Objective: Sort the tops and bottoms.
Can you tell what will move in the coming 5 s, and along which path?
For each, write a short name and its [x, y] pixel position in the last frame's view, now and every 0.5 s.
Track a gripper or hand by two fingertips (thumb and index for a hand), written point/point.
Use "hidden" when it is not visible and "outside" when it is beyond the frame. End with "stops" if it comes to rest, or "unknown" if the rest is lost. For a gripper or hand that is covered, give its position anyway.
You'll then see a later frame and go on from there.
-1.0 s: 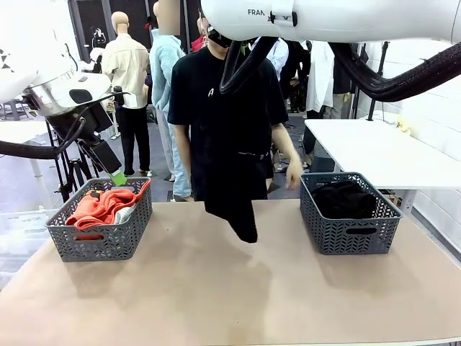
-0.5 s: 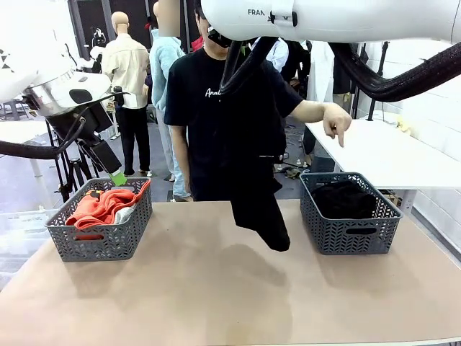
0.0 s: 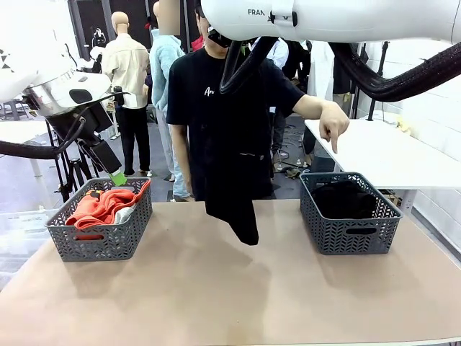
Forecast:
black shorts: [238, 147] [245, 148] [246, 130] [286, 103] [348, 85] [352, 113] [357, 142] [359, 159] [354, 170] [346, 192] [346, 193]
hand on the right: [328, 141]/[336, 153] [329, 131]/[337, 143] [326, 125]/[333, 138] [325, 125]/[333, 136] [324, 125]/[331, 137] [305, 146]/[312, 154] [286, 166]/[293, 171] [271, 185]/[277, 188] outside outside outside
robot's right gripper: [243, 53]/[239, 53] [243, 53]/[239, 53] [252, 40]/[248, 41] outside outside [353, 0]/[348, 1] [369, 67]/[365, 67] [369, 67]/[365, 67] [360, 97]/[356, 96] [359, 155]/[356, 154] [359, 149]/[356, 149]

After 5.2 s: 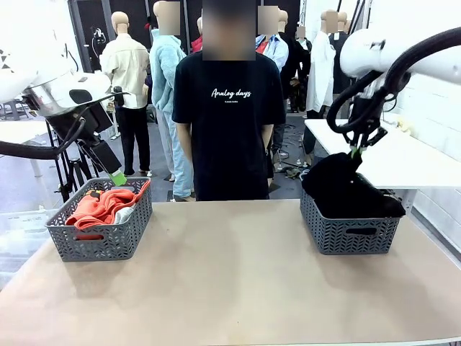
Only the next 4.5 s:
robot's right gripper: [358, 161]/[355, 161] [342, 193]/[340, 193] [349, 194]/[346, 194] [351, 185]/[346, 185] [359, 179]/[340, 178] [365, 171]/[337, 170] stops

